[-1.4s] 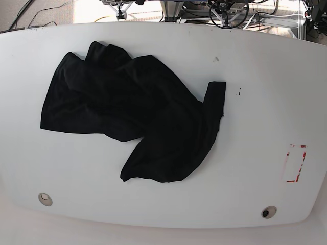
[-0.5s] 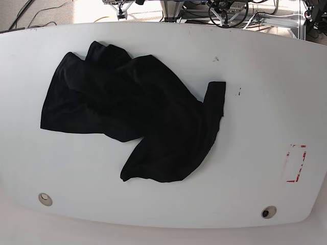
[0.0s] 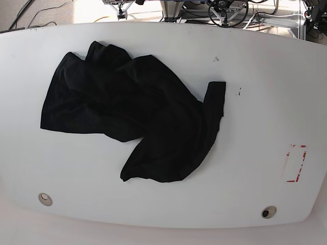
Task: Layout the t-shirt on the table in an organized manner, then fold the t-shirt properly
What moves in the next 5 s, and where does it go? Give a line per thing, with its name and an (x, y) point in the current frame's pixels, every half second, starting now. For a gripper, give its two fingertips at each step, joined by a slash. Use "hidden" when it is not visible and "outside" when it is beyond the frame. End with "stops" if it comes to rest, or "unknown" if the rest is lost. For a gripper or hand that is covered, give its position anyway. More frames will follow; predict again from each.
robot's left gripper: (221, 13)/(220, 13) (221, 12)/(220, 12) (222, 13)/(221, 13) (236, 12)/(235, 12) (229, 7)/(229, 7) (228, 6)/(228, 6) (229, 6)/(229, 6) (229, 0)/(229, 0) outside outside outside
robot's right gripper: outside outside outside outside outside (131, 2)/(129, 2) outside outside outside outside outside

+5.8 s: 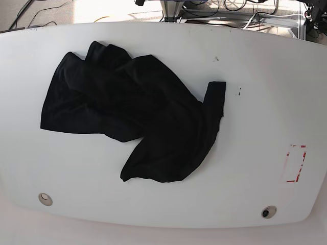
robot's left gripper: (262, 6)/(262, 6) (263, 22)/(262, 22) (262, 40)/(262, 40) (263, 55)/(263, 55) (264, 66)/(263, 66) (265, 78)/(265, 78) (267, 83)/(256, 81) (271, 88)/(252, 85) (272, 92)/(253, 89) stops
robot's right gripper: outside (97, 3)/(94, 3) (96, 15)/(93, 16) (95, 35)/(93, 35) (96, 54)/(93, 54) (102, 58)/(88, 58) (90, 70)/(77, 67) (85, 69)/(75, 65) (91, 58)/(84, 53) (93, 55)/(85, 49) (99, 55)/(92, 49)

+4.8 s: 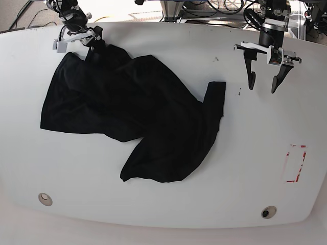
robot's left gripper: (272, 92)/(253, 89) (272, 92)/(253, 89) (272, 92)/(253, 89) (272, 92)/(253, 89) (265, 98)/(247, 95) (249, 104)/(234, 101) (239, 90)/(225, 88) (234, 92)/(220, 90) (221, 95)/(207, 92) (214, 91)/(214, 91) (214, 94)/(213, 94)
robot's right gripper: (100, 54)/(93, 49) (99, 56)/(92, 50) (103, 57)/(97, 51) (104, 53)/(103, 53) (104, 56)/(103, 55) (104, 56)/(104, 55) (104, 56)/(103, 55) (104, 56)/(103, 55) (104, 56)/(104, 55) (104, 57)/(104, 56) (106, 67)/(105, 66)

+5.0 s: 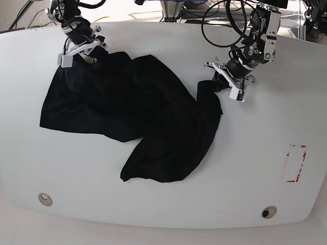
black t-shirt: (139, 113) (145, 120) (151, 126) (154, 142) (143, 160) (129, 177) (157, 199) (167, 204) (154, 207) (152, 204) (157, 185)
robot's left gripper: (214, 94)/(213, 94) (218, 121)/(218, 121) (237, 174)/(236, 174) (251, 214)/(251, 214) outside outside outside outside outside outside outside
robot's right gripper: (106, 67)/(105, 66) (105, 77)/(104, 77) (86, 103)/(85, 103) (68, 130)/(67, 130) (41, 163)/(40, 163) (16, 202)/(15, 201) (7, 234)/(6, 234) outside outside outside (15, 227)/(14, 227)

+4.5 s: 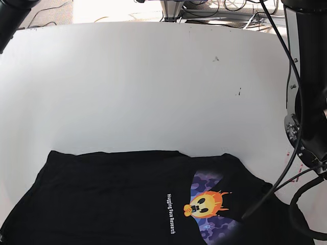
black t-shirt: (152, 204) (157, 185) (162, 165) (167, 146) (170, 130) (171, 115) (168, 102) (168, 99) stops
robot's left gripper: outside outside (311, 225)/(311, 225) (299, 163)/(299, 163) (288, 106)/(288, 106) (293, 70)/(293, 70) (296, 59)/(295, 59) (306, 58)/(286, 54) (313, 94)/(292, 92) (313, 114)/(292, 111) (314, 115)/(293, 113)
robot's right gripper: outside (15, 227)/(14, 227) (30, 172)/(29, 172) (50, 125)/(49, 125) (70, 88)/(69, 88) (74, 72)/(73, 72) (82, 65)/(67, 62) (81, 76)/(65, 73) (83, 127)/(64, 125) (85, 171)/(64, 167) (88, 166)/(67, 164)

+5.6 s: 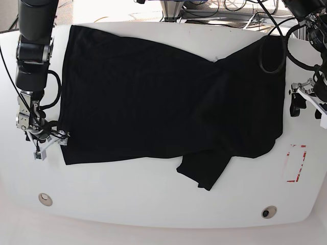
black t-shirt: (168, 99) (168, 99) (169, 98) (170, 97) (171, 96) (171, 93) (172, 90) (172, 89) (172, 89) (171, 90) (169, 92)
robot's left gripper: (315, 120)/(294, 119) (315, 120)/(294, 119) (309, 113)/(289, 113) (292, 116)/(274, 117) (282, 123)/(263, 122) (282, 129)/(263, 127) (280, 131)/(261, 131) (290, 128)/(272, 129) (289, 125)/(272, 126) (268, 131)/(260, 131) (239, 146)/(234, 144)
robot's right gripper: (69, 147)/(48, 143) (71, 140)/(51, 136) (65, 133)/(62, 133) (69, 128)/(67, 128) (68, 118)/(68, 118) (69, 101)/(68, 101) (74, 86)/(73, 86) stops

